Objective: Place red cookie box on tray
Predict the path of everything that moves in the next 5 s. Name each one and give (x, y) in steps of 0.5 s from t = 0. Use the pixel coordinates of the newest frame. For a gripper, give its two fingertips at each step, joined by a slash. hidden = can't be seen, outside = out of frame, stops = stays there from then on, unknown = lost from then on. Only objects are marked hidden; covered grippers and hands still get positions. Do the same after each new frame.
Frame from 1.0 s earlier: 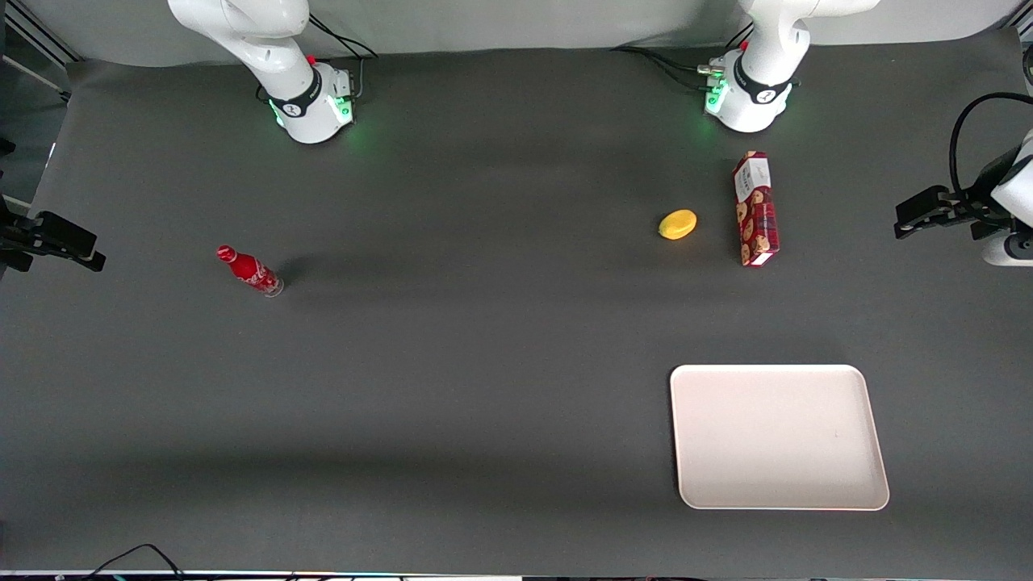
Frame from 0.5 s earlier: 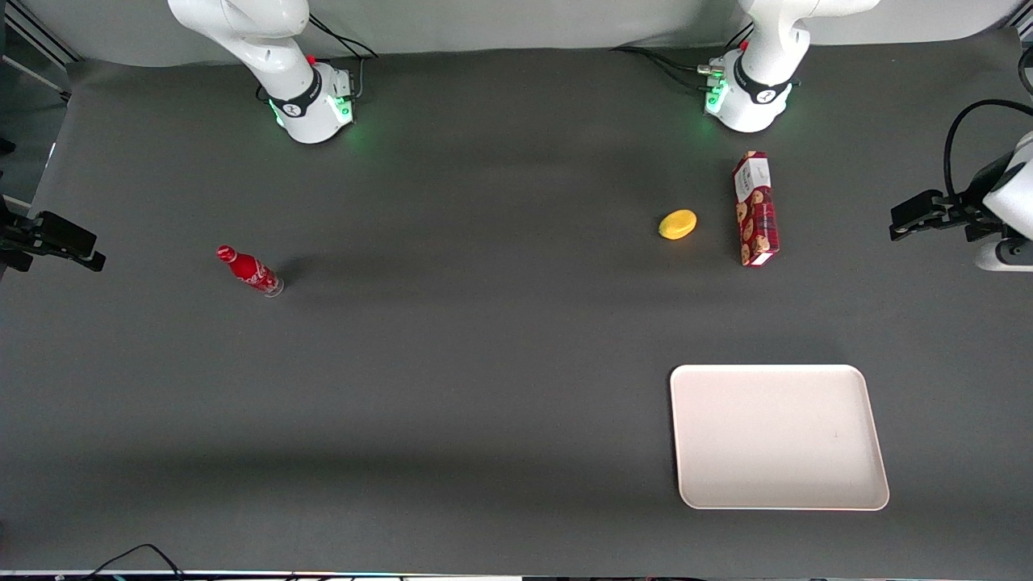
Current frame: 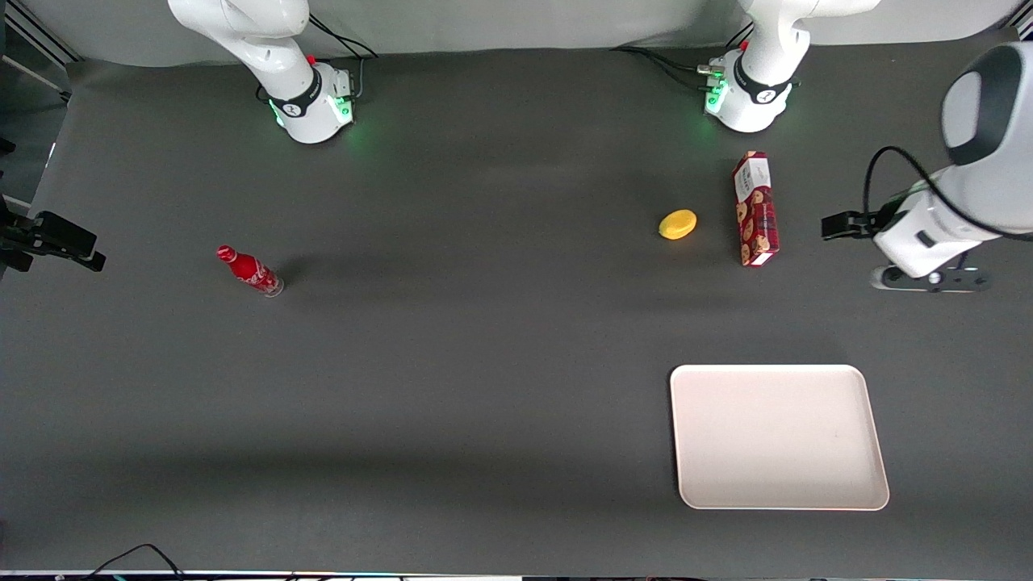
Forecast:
red cookie box: (755, 208) (755, 208) (755, 208) (756, 209) (758, 210) (775, 225) (820, 271) (866, 357) (856, 411) (855, 433) (855, 438)
gripper: (825, 236)/(883, 237) (769, 219)/(818, 221) (741, 212)/(784, 215) (735, 214)/(773, 216) (747, 216)/(754, 216) (762, 228)/(765, 228) (809, 274)/(814, 274) (868, 367)/(873, 368) (848, 422)/(853, 422) (853, 439)/(858, 439) (856, 445)/(895, 445)

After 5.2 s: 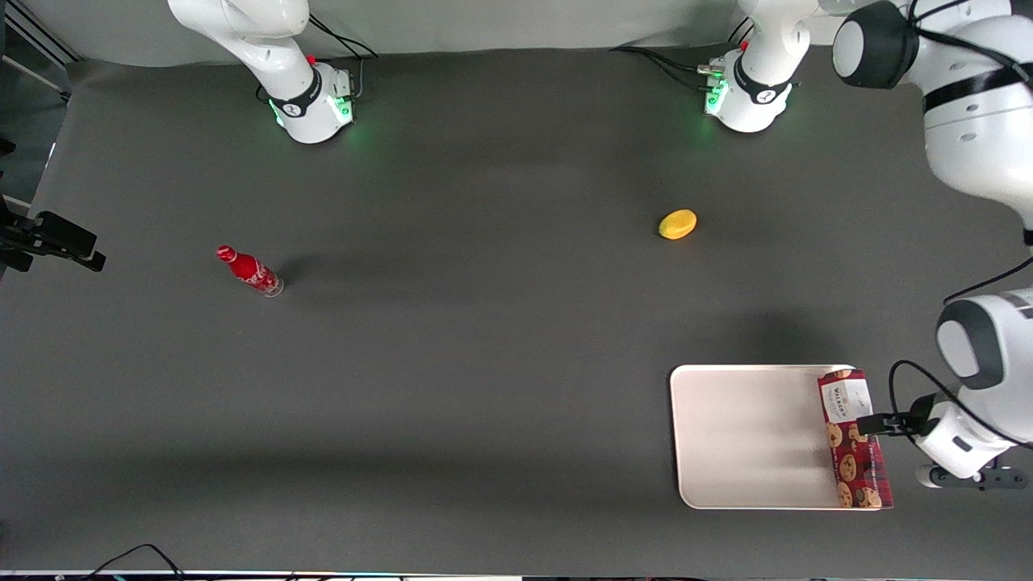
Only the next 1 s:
gripper: (862, 431)/(913, 430) (919, 398)/(982, 398) (936, 297)/(1009, 302)

